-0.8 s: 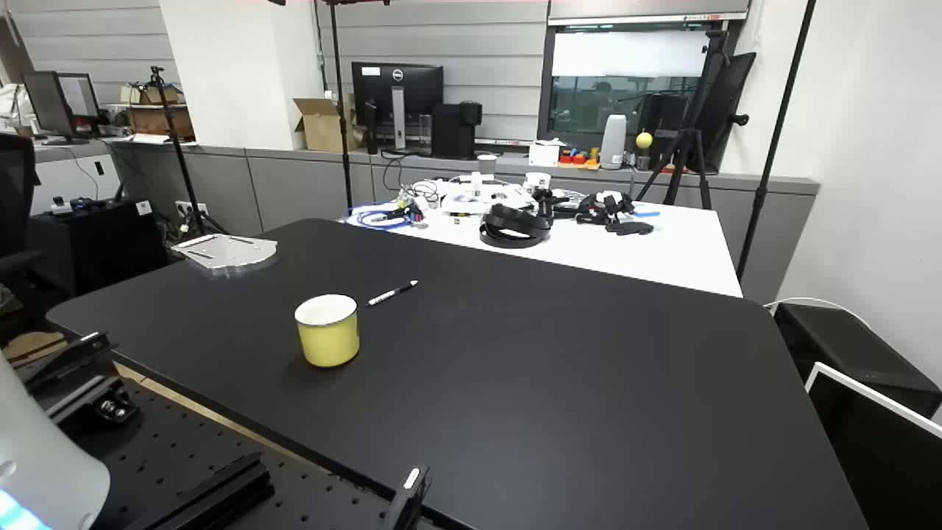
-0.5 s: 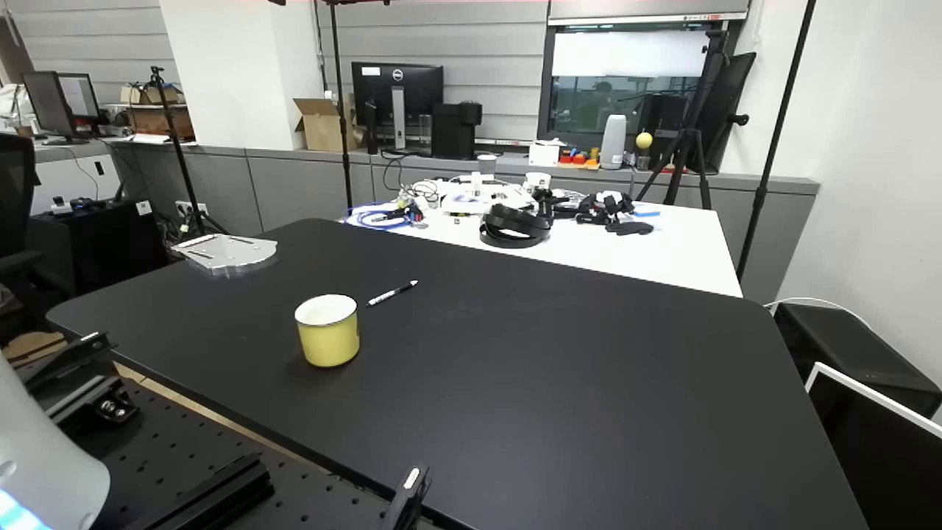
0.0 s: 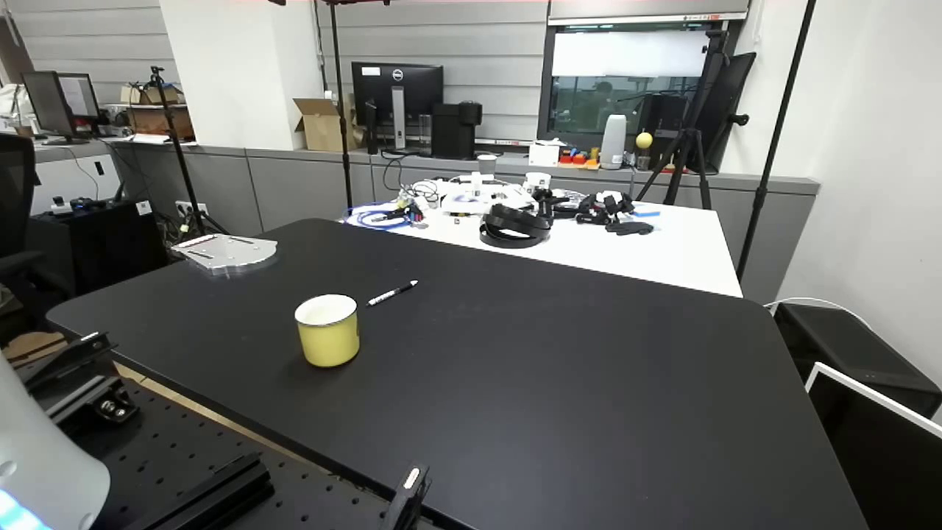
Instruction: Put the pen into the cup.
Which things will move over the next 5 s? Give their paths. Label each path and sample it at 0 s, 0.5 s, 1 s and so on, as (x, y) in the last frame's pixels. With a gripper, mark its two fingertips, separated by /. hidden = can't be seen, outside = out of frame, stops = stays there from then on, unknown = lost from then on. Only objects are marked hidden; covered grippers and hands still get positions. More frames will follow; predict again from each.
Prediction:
gripper: (329, 2)/(280, 3) (366, 20)/(320, 19) (412, 80)/(372, 75) (418, 153)/(386, 144) (400, 211)/(373, 200) (397, 251)/(371, 239) (396, 273)/(371, 261) (397, 272)/(371, 260) (402, 278)/(376, 265) (405, 291)/(380, 277) (404, 298)/(384, 286)

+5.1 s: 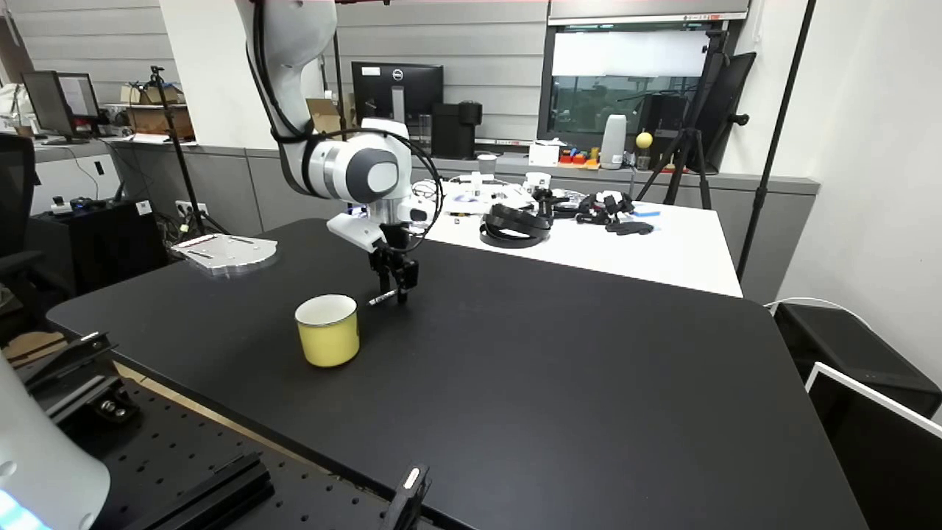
black and white pen: (393, 293) (397, 290) (401, 287) (403, 282) (378, 254) (349, 238) (329, 239) (315, 245) (313, 266) (315, 286) (317, 303)
gripper: (403, 299)/(386, 289) (399, 296)/(395, 294) (409, 299)/(407, 297) (405, 286)/(403, 285) (381, 258)/(379, 256) (350, 241)/(348, 240) (324, 245)/(322, 243) (311, 251)/(309, 249) (312, 269)/(310, 267) (313, 296)/(311, 293) (324, 295)/(317, 284)

